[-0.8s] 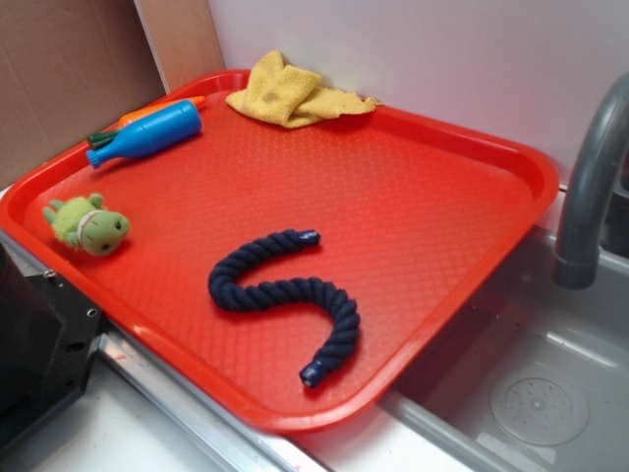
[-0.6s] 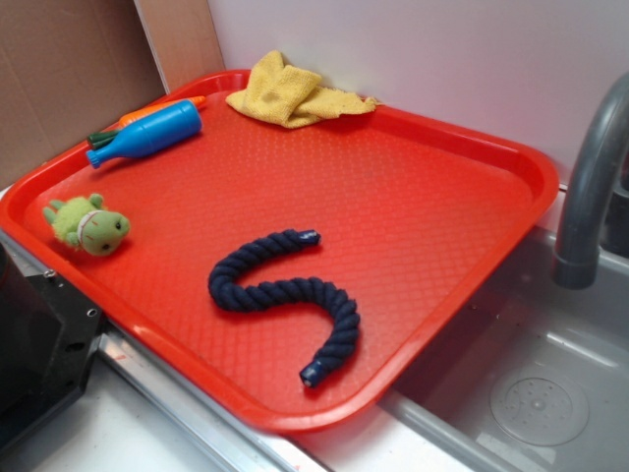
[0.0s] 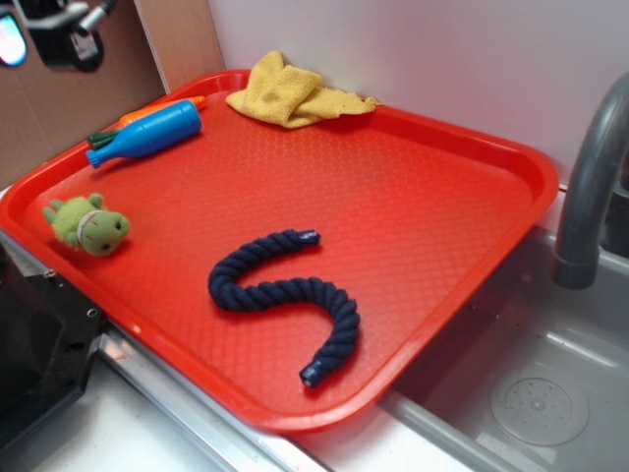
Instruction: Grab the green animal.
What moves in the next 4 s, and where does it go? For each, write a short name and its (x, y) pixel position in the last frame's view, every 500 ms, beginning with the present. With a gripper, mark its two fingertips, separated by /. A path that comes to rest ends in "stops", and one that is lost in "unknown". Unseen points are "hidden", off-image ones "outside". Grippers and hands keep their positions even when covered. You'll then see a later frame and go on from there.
green plush animal: (87, 225) (87, 225) (87, 225) (87, 225) (87, 225) (91, 222) (107, 207) (134, 129) (145, 39)
robot's right gripper: (29, 47)/(92, 47) (41, 98)/(105, 94) (97, 131)/(127, 158) (111, 129)/(131, 162) (99, 169)/(102, 214) (96, 197)/(88, 247) (134, 202)/(129, 242) (161, 128)/(165, 150) (176, 22)/(196, 39)

